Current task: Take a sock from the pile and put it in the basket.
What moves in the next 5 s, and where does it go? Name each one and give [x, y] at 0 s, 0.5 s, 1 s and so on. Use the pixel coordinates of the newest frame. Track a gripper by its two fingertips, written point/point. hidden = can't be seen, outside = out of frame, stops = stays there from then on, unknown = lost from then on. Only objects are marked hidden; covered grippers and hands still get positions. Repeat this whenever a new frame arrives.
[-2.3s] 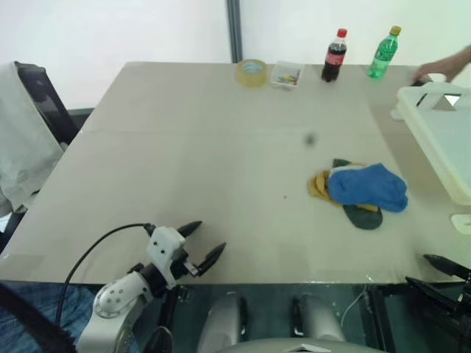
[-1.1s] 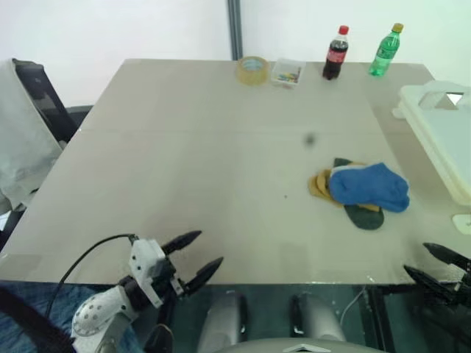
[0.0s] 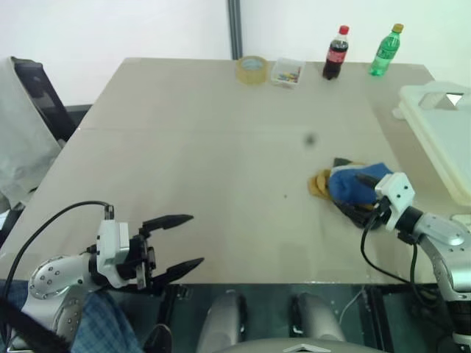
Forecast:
blue sock: [369, 187] [361, 185] [324, 193] [273, 207] [266, 207] [258, 212] [250, 222] [246, 227] stops
blue sock: [369, 189] [368, 189] [365, 188] [363, 188] [363, 188] [363, 188] [363, 188] [363, 188] [362, 188] [361, 188] [354, 184]
left gripper: [194, 217]/[205, 258] [193, 217]/[204, 257] [195, 216]/[207, 256] [198, 217]/[209, 257] [198, 217]/[210, 256] [200, 215]/[211, 255] [202, 216]/[213, 255] stops
right gripper: [355, 175]/[333, 201] [347, 180]/[337, 191] [310, 193]/[306, 197] [278, 202]/[270, 212] [301, 193]/[289, 208] [294, 207]/[289, 213] [305, 208]/[293, 224] [322, 192]/[306, 212] [332, 186]/[322, 198] [341, 180]/[339, 184] [334, 171]/[331, 174]

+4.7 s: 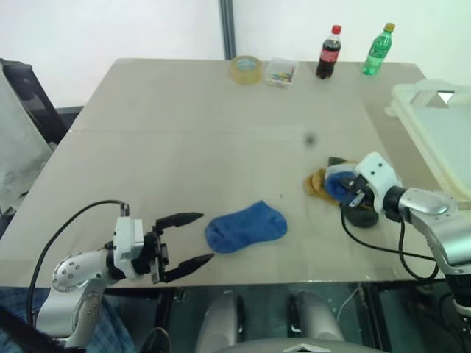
blue sock: [246, 227] [246, 227] [246, 227] [246, 227] [246, 227] [246, 227] [246, 227] [246, 227] [245, 235] [244, 243] [244, 243]
blue sock: [361, 188] [340, 182] [259, 179] [251, 179] [245, 179] [244, 181] [245, 181] [248, 181] [252, 192] [255, 209] [251, 237]
left gripper: [204, 214]/[215, 254] [204, 216]/[215, 255] [202, 214]/[214, 251] [194, 189]/[212, 215] [192, 171]/[212, 188] [200, 178]/[220, 194] [209, 186]/[212, 190] [213, 188]/[215, 190] [214, 202]/[216, 204] [214, 216]/[215, 219] [209, 235]/[210, 238]
right gripper: [341, 180]/[339, 184] [320, 168]/[317, 171] [244, 168]/[240, 171] [272, 170]/[263, 178] [285, 174]/[271, 183] [277, 174]/[273, 178] [278, 174]/[275, 177] [280, 174]/[277, 177] [287, 185]/[285, 188] [293, 203]/[291, 206] [289, 236]/[287, 240]

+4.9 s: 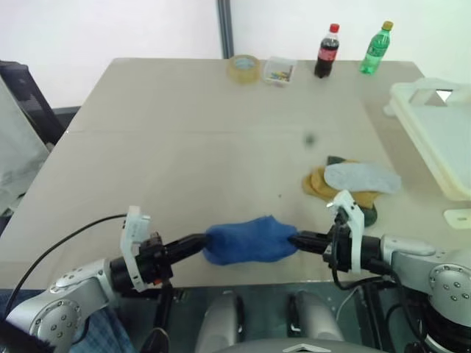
blue sock: [244, 243] [245, 243] [249, 237] [257, 218] [256, 213] stops
blue sock: [251, 237] [249, 238] [252, 232] [259, 214] [255, 208] [257, 207] stops
left gripper: [210, 235]/[210, 238] [208, 235]/[208, 238] [213, 231]/[214, 234] [223, 215]/[225, 218] [216, 204]/[218, 207] [221, 200]/[223, 203] [222, 203]/[223, 206] [221, 206]/[222, 209] [220, 208]/[222, 211] [216, 205]/[220, 209] [238, 199]/[239, 204]
right gripper: [290, 235]/[288, 239] [286, 240]/[283, 244] [290, 233]/[288, 237] [297, 215]/[294, 218] [290, 208]/[288, 211] [291, 209]/[289, 212] [284, 203]/[279, 212] [274, 194]/[266, 210] [270, 190]/[259, 211] stops

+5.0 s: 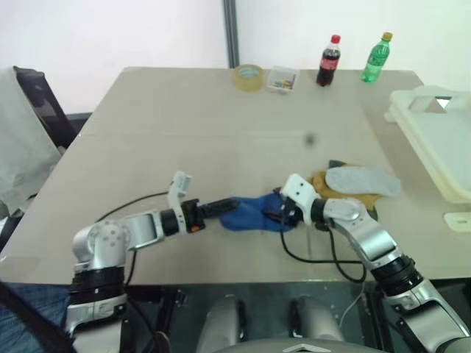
blue sock: [258, 214] [272, 208] [272, 208] [270, 208] [274, 210] [276, 210] [277, 211] [279, 211] [283, 213] [286, 214] [289, 215]
blue sock: [259, 210] [270, 201] [269, 201] [267, 201] [270, 205] [272, 206] [275, 206] [278, 206] [281, 209] [285, 210] [288, 212]
left gripper: [238, 199]/[239, 204] [252, 185]/[258, 198] [252, 190]/[255, 199] [246, 193]/[248, 200] [246, 196]/[247, 204] [249, 195]/[249, 204] [255, 193]/[256, 200] [265, 192]/[265, 198] [275, 199]/[276, 204] [279, 208]/[280, 212] [284, 214]/[284, 217]
right gripper: [273, 190]/[262, 213] [277, 193]/[266, 215] [277, 191]/[268, 215] [275, 186]/[268, 215] [280, 191]/[273, 219] [279, 188]/[275, 215] [283, 195]/[279, 221] [285, 196]/[272, 224] [285, 202]/[273, 232] [306, 202]/[299, 230] [310, 191]/[295, 209]

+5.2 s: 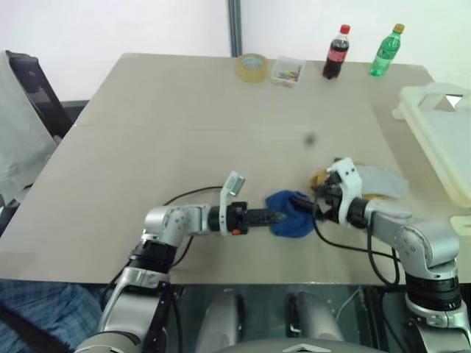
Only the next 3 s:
blue sock: [291, 215] [291, 219] [290, 215] [313, 210] [417, 158] [453, 153] [470, 157]
blue sock: [290, 213] [291, 217] [290, 214] [313, 208] [417, 157] [453, 151] [470, 155]
left gripper: [286, 215]/[286, 218] [284, 216]/[284, 220] [282, 213]/[286, 232] [275, 179]/[288, 210] [292, 172]/[305, 206] [300, 158]/[315, 191] [296, 149]/[313, 179]
right gripper: [309, 186]/[289, 199] [300, 223]/[296, 227] [297, 218]/[295, 221] [321, 215]/[319, 218] [426, 165]/[424, 168] outside outside

